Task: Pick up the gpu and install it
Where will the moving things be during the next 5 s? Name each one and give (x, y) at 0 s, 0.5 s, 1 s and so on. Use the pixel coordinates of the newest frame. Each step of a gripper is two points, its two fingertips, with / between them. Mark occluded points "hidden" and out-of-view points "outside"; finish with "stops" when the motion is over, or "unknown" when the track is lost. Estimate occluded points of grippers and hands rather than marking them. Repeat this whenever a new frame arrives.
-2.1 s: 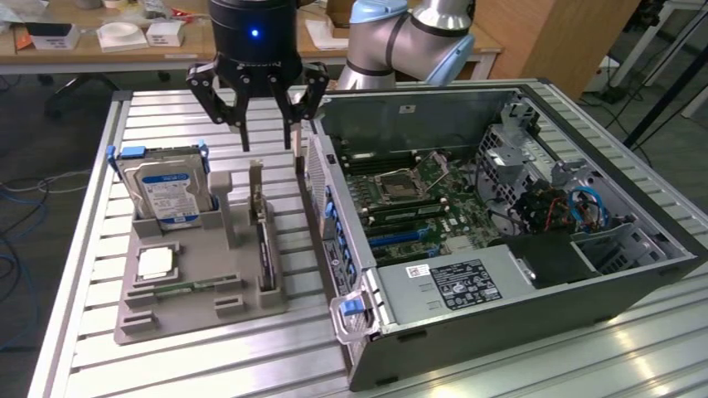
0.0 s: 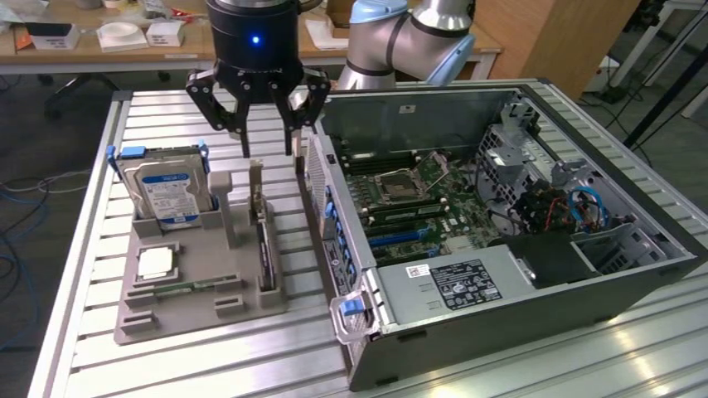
gripper: (286, 152)/(249, 155) (286, 154)/(248, 156) (285, 155)/(248, 157) (284, 157)/(247, 159) (284, 158)/(246, 160) (283, 160)/(246, 162) (282, 161)/(245, 163) stops

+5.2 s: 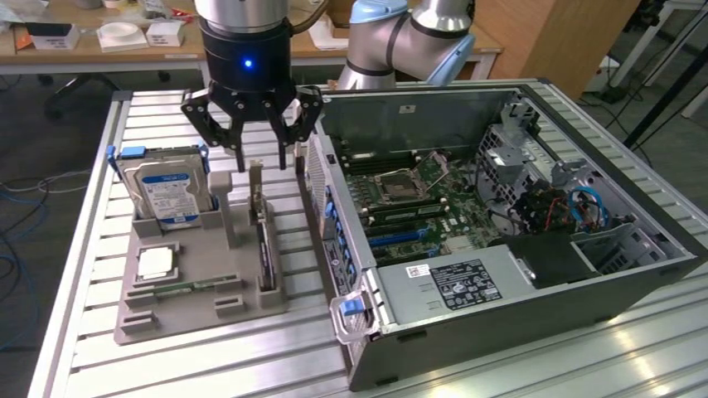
gripper: (280, 166)/(244, 169) (280, 168)/(243, 170) (280, 169)/(243, 172) (279, 173)/(242, 176) (278, 176)/(241, 178) (277, 178)/(241, 180) (277, 179)/(240, 182) (276, 181)/(239, 184) stops

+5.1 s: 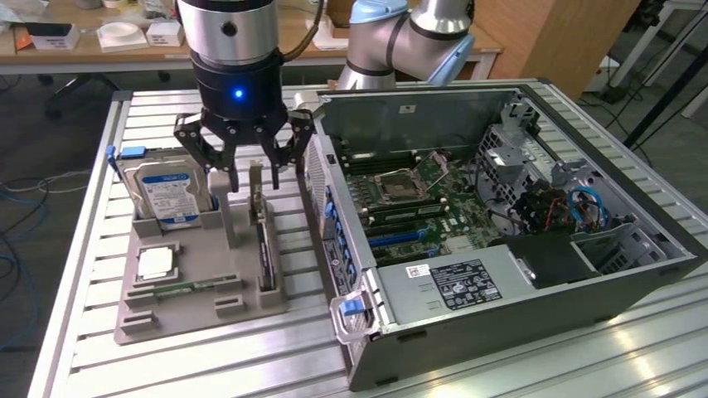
gripper: (274, 186)/(237, 189) (273, 188)/(236, 191) (273, 190)/(236, 193) (273, 192)/(237, 195) (273, 194)/(237, 197) (273, 196)/(237, 199) (273, 198)/(237, 201) (273, 199)/(237, 202) stops

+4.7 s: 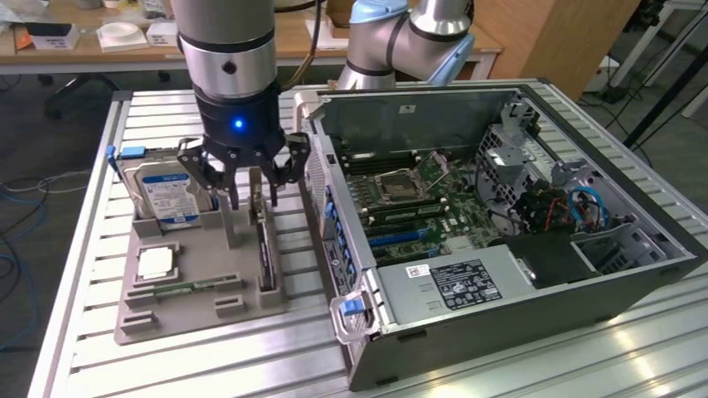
gripper: (272, 203)/(237, 206) (273, 205)/(238, 208) (273, 207)/(238, 210) (273, 209)/(238, 212) (273, 211)/(239, 214) (274, 213)/(239, 216) (274, 215)/(239, 218) (274, 216)/(239, 219) stops

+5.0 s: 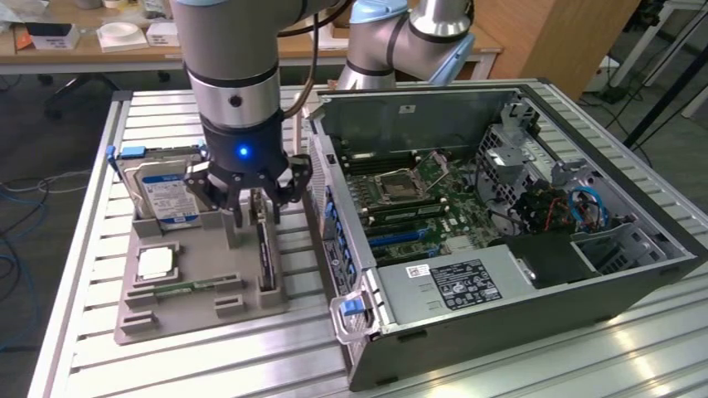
gripper: (275, 221)/(241, 224) (276, 222)/(242, 226) (276, 224)/(242, 227) (276, 225)/(242, 228) (276, 226)/(242, 229) (276, 227)/(243, 231) (276, 229)/(243, 233) (277, 231)/(245, 234) stops

